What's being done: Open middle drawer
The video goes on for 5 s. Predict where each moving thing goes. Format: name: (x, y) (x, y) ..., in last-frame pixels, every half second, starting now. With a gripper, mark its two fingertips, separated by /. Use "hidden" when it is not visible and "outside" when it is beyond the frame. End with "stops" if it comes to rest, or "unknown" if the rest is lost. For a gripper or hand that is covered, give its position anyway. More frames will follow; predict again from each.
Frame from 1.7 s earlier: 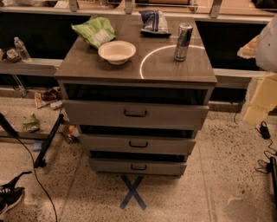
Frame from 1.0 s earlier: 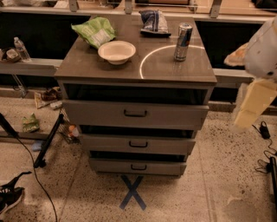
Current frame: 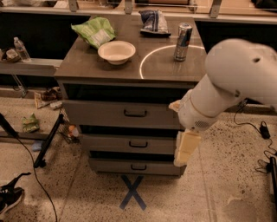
robot gripper: (170, 106)/(178, 165) (162, 111)/(168, 169) (158, 121)/(163, 175) (158, 131)/(161, 181) (158, 134)/(161, 183) (160, 138)/(163, 184) (160, 138)/(164, 181) (158, 136)/(164, 177) (155, 134)/(163, 172) (153, 134)/(160, 165) (153, 138)/(157, 155)

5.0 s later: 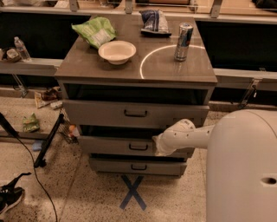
grey drawer with black handle: (137, 142) (136, 146) (136, 150) (136, 153) stops
robot gripper: (153, 138)/(157, 155) (155, 146)/(158, 160) (157, 154)/(160, 164) (158, 159)/(160, 169) (154, 154)/(162, 180) (153, 146)/(163, 182) (153, 147)/(162, 183) (154, 154)/(160, 178) (156, 159)/(159, 171) (156, 157)/(160, 169) (157, 148)/(162, 170)

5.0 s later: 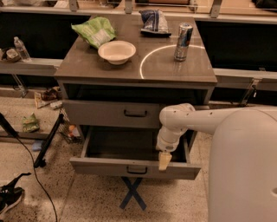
robot gripper: (157, 148)/(162, 170) (159, 151)/(163, 166) (162, 154)/(164, 162) (159, 155)/(161, 161) (156, 156)/(158, 160) (154, 155)/(156, 159) (151, 155)/(153, 158) (150, 156)/(152, 159) (150, 160)/(152, 163) (150, 163)/(153, 167) (151, 166)/(154, 170)

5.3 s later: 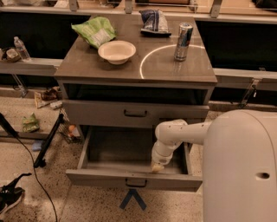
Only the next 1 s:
robot gripper: (152, 168)/(154, 172) (158, 161)/(160, 164) (165, 153)/(167, 157)

